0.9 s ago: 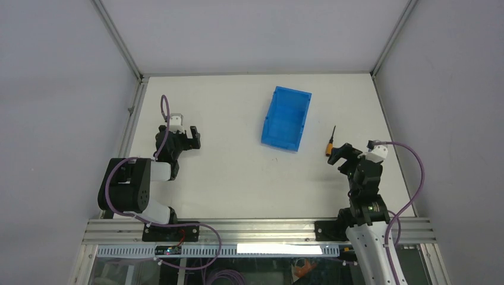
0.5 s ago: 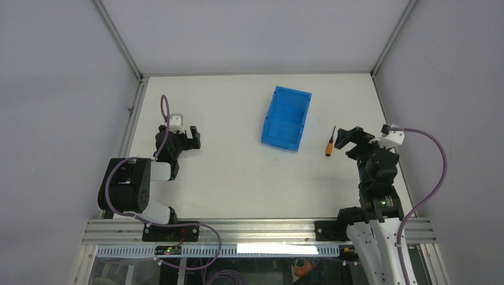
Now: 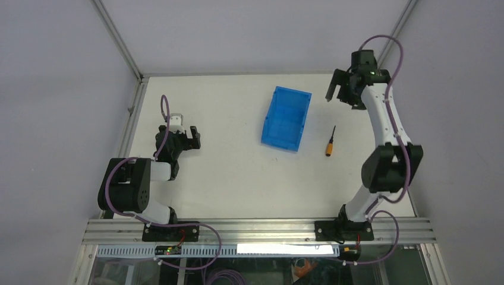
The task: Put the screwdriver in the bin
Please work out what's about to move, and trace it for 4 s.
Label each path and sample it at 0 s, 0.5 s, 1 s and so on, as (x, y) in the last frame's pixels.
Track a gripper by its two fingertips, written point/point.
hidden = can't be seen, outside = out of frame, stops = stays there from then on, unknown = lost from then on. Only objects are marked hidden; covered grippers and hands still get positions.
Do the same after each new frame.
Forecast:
orange-handled screwdriver: (331, 142) (331, 142) (335, 131) (312, 116) (285, 115) (283, 124) (285, 127) stops
robot's right gripper: (330, 100)/(353, 107) (324, 145)/(336, 148) (333, 137)/(335, 137) (321, 117)/(324, 118) (280, 116)/(283, 117) (279, 128)/(287, 129) (280, 103)/(300, 106) (316, 119)/(339, 124) (319, 136)/(342, 142)

